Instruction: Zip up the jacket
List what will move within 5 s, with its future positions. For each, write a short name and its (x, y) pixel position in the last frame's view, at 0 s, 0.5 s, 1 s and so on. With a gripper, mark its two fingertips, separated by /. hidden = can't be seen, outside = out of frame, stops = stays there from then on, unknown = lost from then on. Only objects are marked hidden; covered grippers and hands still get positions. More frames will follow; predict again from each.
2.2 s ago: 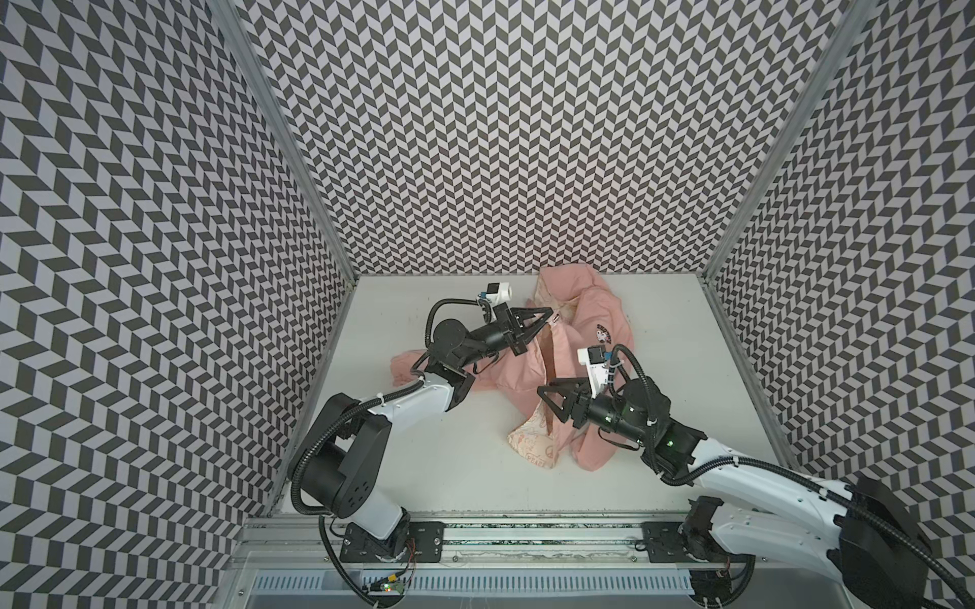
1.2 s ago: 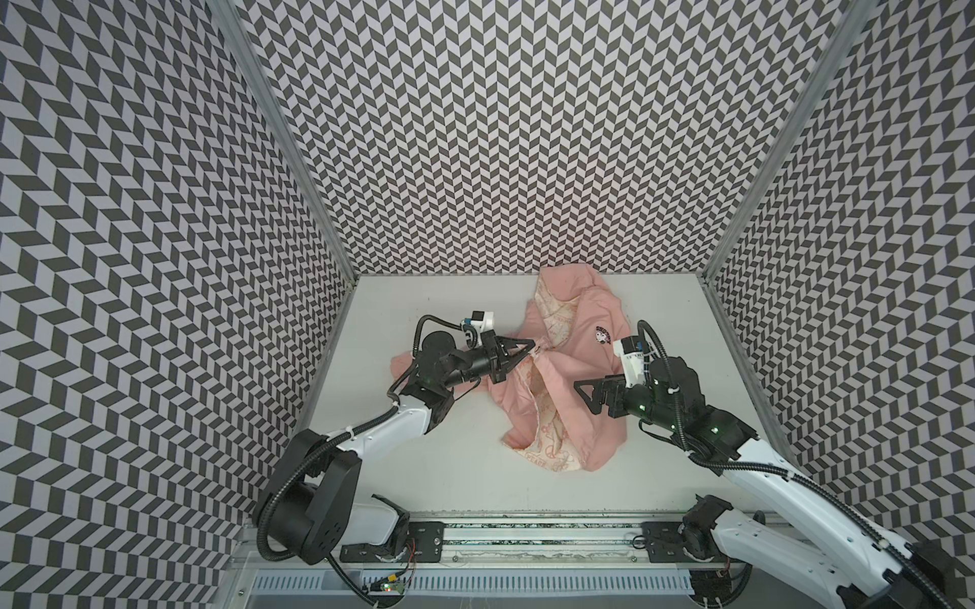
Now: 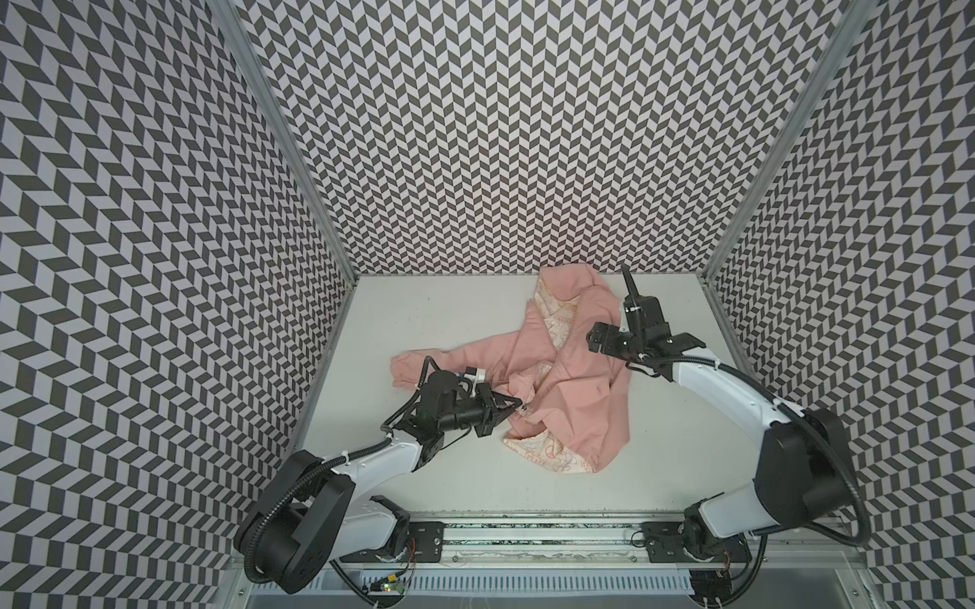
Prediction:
pink hooded jacket: (550, 373) (551, 373) (571, 378) (596, 384) (602, 396) (579, 364) (584, 373) stops
robot's left gripper: (522, 404)/(522, 404) (521, 407)/(521, 407) (519, 405)/(519, 405) (530, 356)/(530, 356) (558, 308)/(558, 308) (560, 276)/(560, 276) (538, 332)/(538, 332) (518, 371)/(518, 371) (504, 372)/(504, 372) (505, 369)/(505, 369) (503, 384)/(509, 379)
robot's right gripper: (590, 335)/(621, 343) (597, 304)/(625, 316) (608, 312)/(614, 315) (667, 352)/(667, 352) (686, 400)/(686, 400) (650, 361)/(650, 361) (664, 382)/(682, 405) (647, 376)/(672, 392) (587, 387)/(619, 391) (580, 393)/(610, 396) (572, 394)/(601, 396)

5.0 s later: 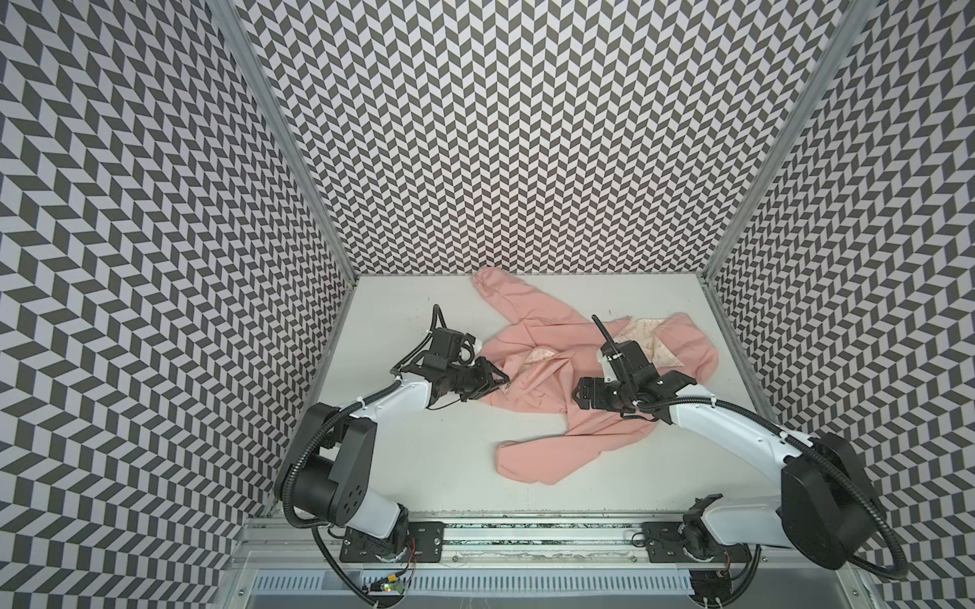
robot's left gripper: (503, 384)/(509, 379) (510, 402)/(519, 397) (514, 395)/(523, 393) (515, 398)/(525, 395) (515, 404)/(526, 401) (521, 399)/(527, 397) (528, 392)/(529, 392) (542, 382)/(543, 382) (550, 382)/(551, 381) stops
robot's right gripper: (572, 394)/(601, 396) (571, 393)/(599, 396) (570, 394)/(598, 396) (570, 394)/(598, 396) (570, 394)/(598, 396) (570, 393)/(598, 395) (569, 388)/(595, 389) (558, 364)/(568, 364) (548, 373)/(555, 375) (546, 365)/(551, 367) (549, 365)/(549, 365)

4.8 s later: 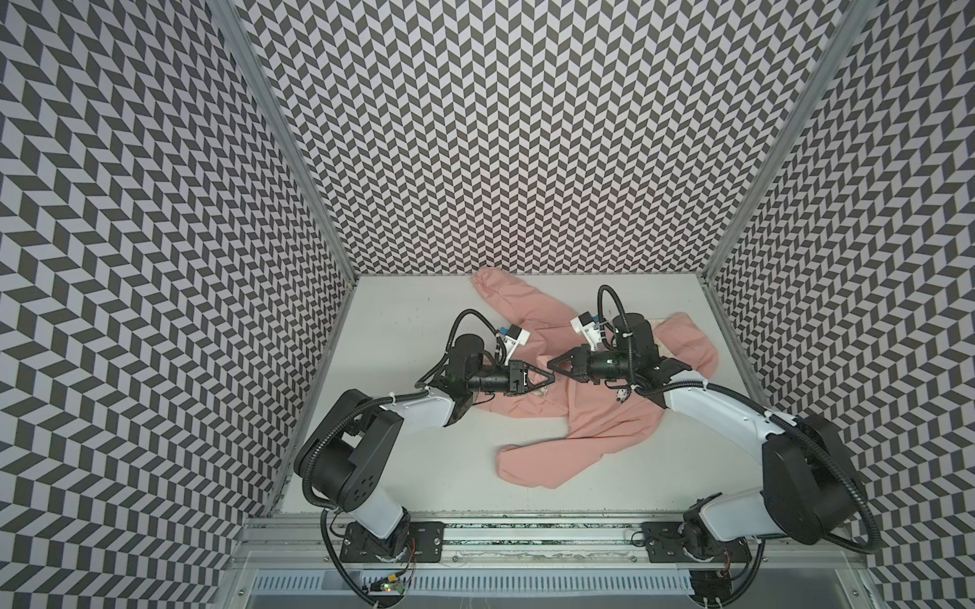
robot's left gripper: (554, 381)/(555, 380) (557, 376)/(557, 375) (556, 372)/(556, 372) (556, 371)/(556, 371) (557, 370)/(557, 370) (556, 370)/(556, 370) (556, 370)/(556, 370) (556, 370)/(557, 370) (557, 369)/(557, 368) (540, 405)/(541, 404) (528, 414)/(531, 411)
robot's right gripper: (548, 365)/(549, 366) (550, 364)/(551, 364) (553, 361)/(560, 366) (554, 361)/(557, 365) (555, 363)/(556, 365) (558, 366)/(559, 367) (560, 367)/(560, 369) (558, 364)/(558, 367) (558, 365)/(558, 366) (572, 390)/(573, 390) (575, 401)/(576, 402)

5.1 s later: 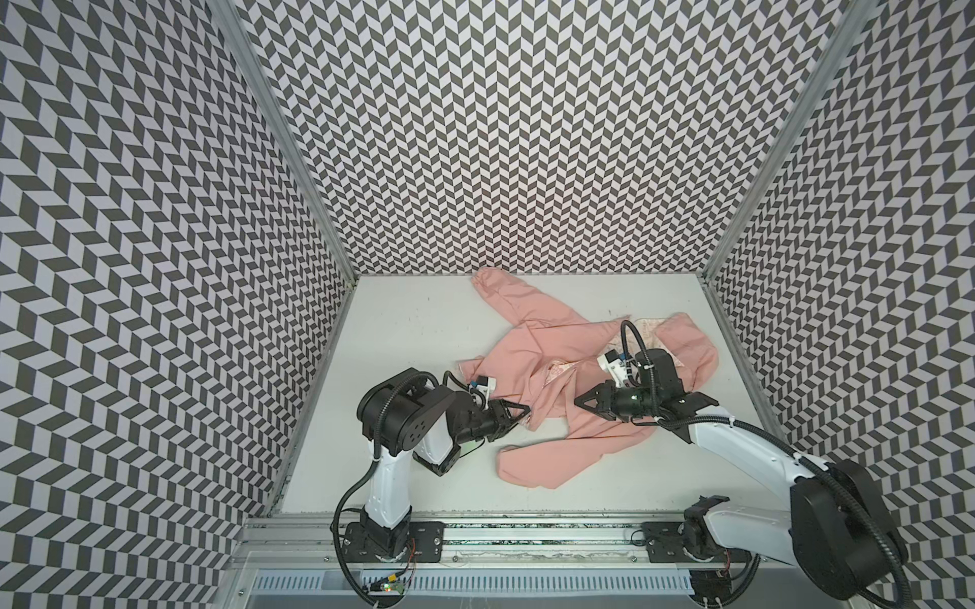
robot's left gripper: (526, 415)/(530, 410) (532, 423)/(537, 419) (530, 417)/(533, 415) (534, 402)/(535, 401) (553, 376)/(553, 376) (556, 372)/(556, 372) stops
robot's right gripper: (575, 401)/(576, 402) (575, 401)/(576, 402) (574, 401)/(575, 402) (575, 398)/(576, 399) (574, 383)/(576, 384) (573, 363)/(575, 366) (567, 365)/(569, 368) (559, 367)/(561, 370) (556, 361)/(558, 364) stops

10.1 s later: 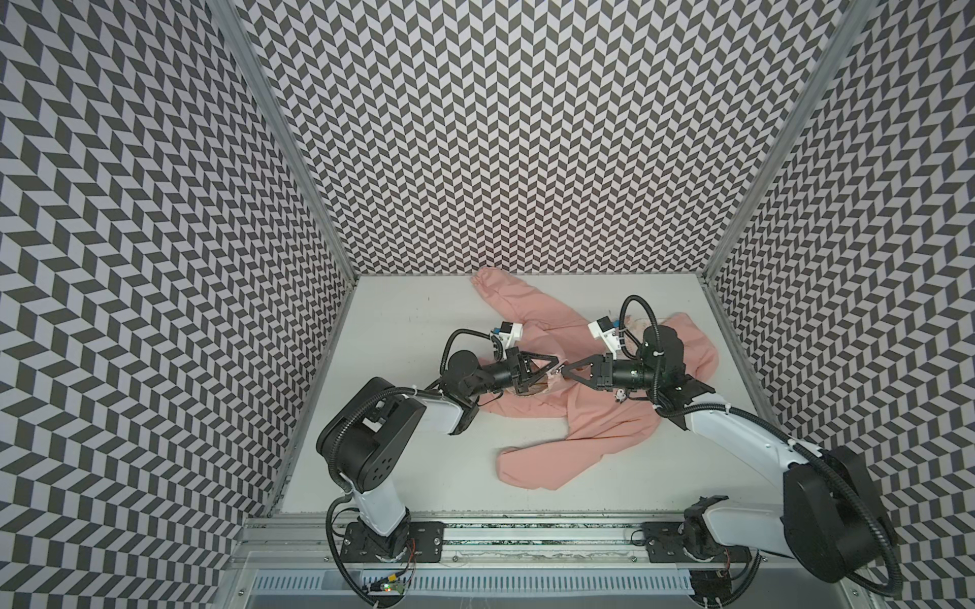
robot's left gripper: (557, 360)/(557, 360) (553, 367)/(553, 357) (551, 377)/(552, 370) (551, 382)/(553, 377) (553, 388)/(557, 385) (546, 384)/(546, 384) (536, 383)/(542, 377) (546, 376)/(549, 373) (546, 380)/(547, 380) stops

